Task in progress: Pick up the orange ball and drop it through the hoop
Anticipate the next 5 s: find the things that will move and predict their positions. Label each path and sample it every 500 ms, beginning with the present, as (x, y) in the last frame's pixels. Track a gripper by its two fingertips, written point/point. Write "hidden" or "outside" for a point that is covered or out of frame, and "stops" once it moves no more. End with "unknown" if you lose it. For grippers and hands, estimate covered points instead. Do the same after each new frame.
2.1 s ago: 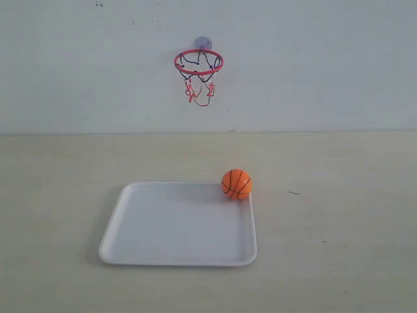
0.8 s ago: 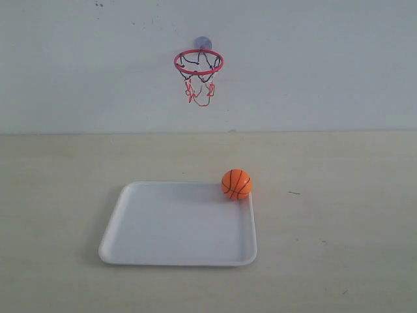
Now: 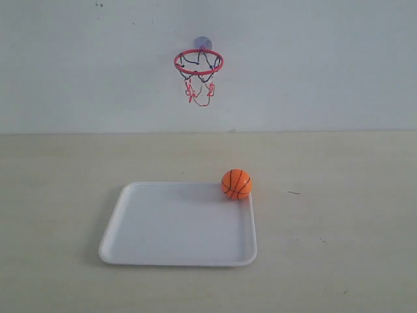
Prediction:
small orange basketball: (237, 185) (237, 185) (237, 185) (237, 185) (237, 185) (236, 185) (233, 178) (230, 140) (234, 89) (247, 53) (248, 55)
robot's right gripper: outside outside (273, 132)/(274, 131) (225, 172)/(265, 159) (215, 178)/(255, 170) (220, 183)/(249, 177) (223, 182)/(245, 177) (219, 129)/(242, 124) (215, 84)/(237, 75) (230, 42)/(254, 36) (239, 58)/(261, 52)

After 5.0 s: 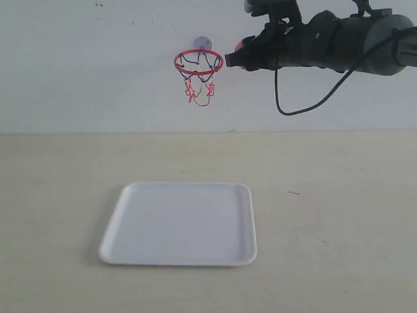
small orange basketball: (248, 55) (234, 85) (269, 44) (244, 59) (219, 73) (194, 92) (169, 125) (145, 156) (118, 172) (92, 180) (55, 191)
robot's right gripper: (239, 58)/(261, 52) (226, 84)/(246, 77) (261, 41)/(278, 42) (200, 39)/(218, 36) (199, 40)/(217, 37) (197, 38)/(219, 38) (220, 43)/(220, 43) (254, 92)/(254, 92) (295, 127)/(295, 127) (318, 146)/(318, 147) (335, 81)/(335, 81)

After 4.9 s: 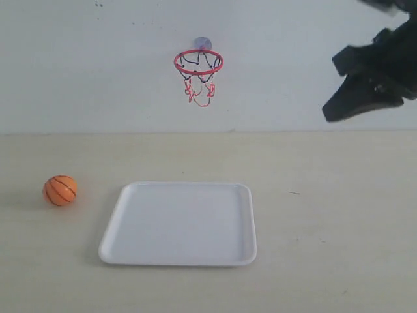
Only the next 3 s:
small orange basketball: (60, 190) (37, 193) (22, 194) (37, 183) (54, 172) (58, 172) (63, 172)
robot's right gripper: (326, 116)/(326, 116) outside outside outside outside stops

